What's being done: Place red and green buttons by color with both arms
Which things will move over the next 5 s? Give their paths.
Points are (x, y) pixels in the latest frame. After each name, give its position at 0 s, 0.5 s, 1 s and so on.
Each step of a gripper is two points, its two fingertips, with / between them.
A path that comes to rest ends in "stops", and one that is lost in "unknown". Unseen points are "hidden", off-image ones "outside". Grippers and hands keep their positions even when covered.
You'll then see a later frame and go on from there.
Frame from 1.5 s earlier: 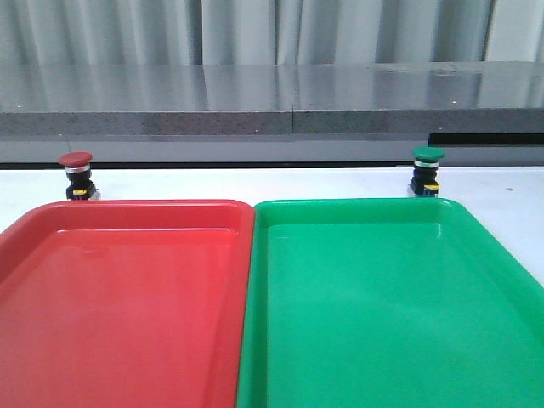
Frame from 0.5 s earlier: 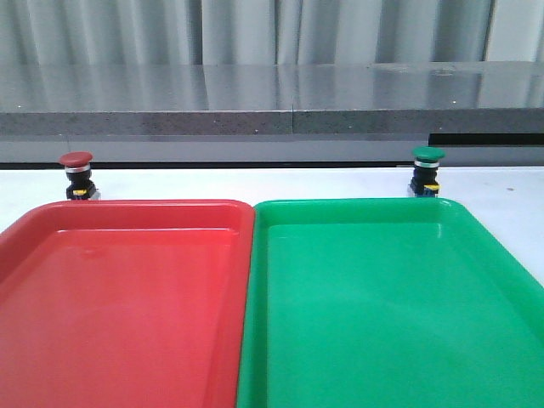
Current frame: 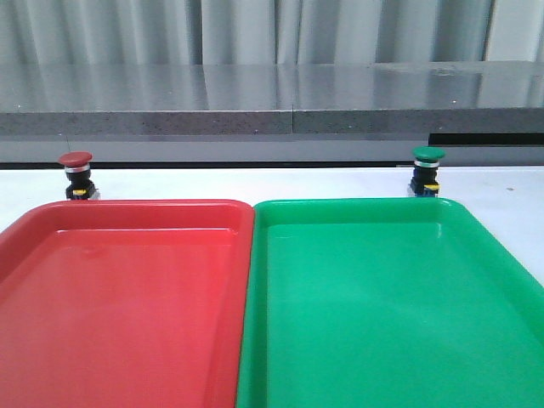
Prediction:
red push button: (79, 177) (79, 177) (79, 177) (79, 177) (79, 177) (79, 177) (79, 177) (79, 177) (73, 147) (59, 107) (83, 145)
robot's left gripper: outside outside outside outside (17, 103)/(79, 100) (54, 151)/(108, 150) (63, 163)/(112, 162) (68, 176)/(107, 176) (74, 164)/(98, 163) (38, 80)/(66, 78) (76, 133)/(107, 128)

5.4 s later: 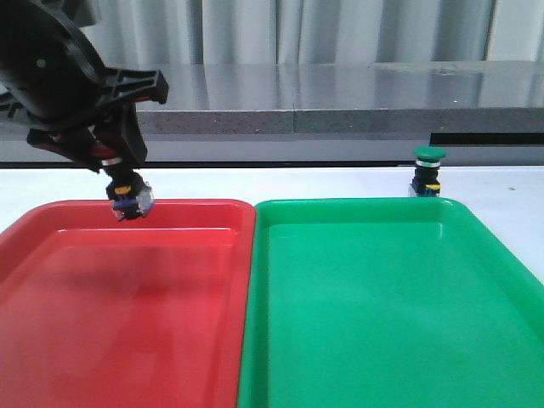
red push button: (122, 182) (124, 205) (125, 228) stops
robot's left gripper: (118, 170)/(147, 166) (123, 210)/(152, 206) (115, 226)/(148, 221) (103, 224)/(159, 217) (77, 89)/(134, 83) outside outside outside outside outside outside

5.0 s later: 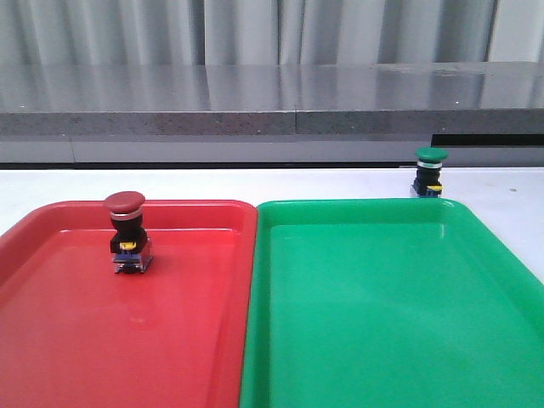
robot's right gripper: outside outside outside outside outside outside outside outside outside (481, 51)/outside (423, 118)/(477, 120)

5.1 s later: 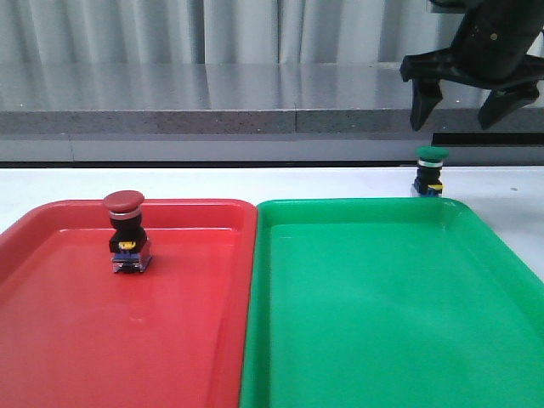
green push button: (427, 174) (427, 174) (431, 174) (430, 139) (405, 104) (392, 148) (390, 194) (390, 214) (389, 223) stops
robot's right gripper: (418, 130)/(471, 132) (408, 166)/(457, 168) (416, 162)/(445, 163) (412, 129)/(441, 130) (382, 77)/(413, 78) (376, 113)/(411, 111) (369, 183)/(405, 183) (366, 191)/(402, 191) (366, 200)/(401, 200) (355, 197)/(413, 196) (391, 42)/(455, 39)

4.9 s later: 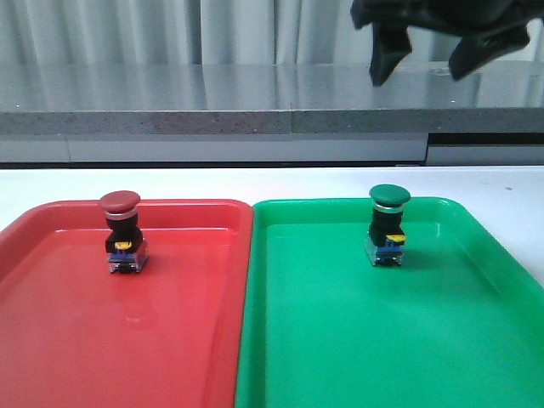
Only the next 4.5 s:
robot's right gripper: (376, 82)/(438, 80) outside outside outside outside outside outside outside outside outside

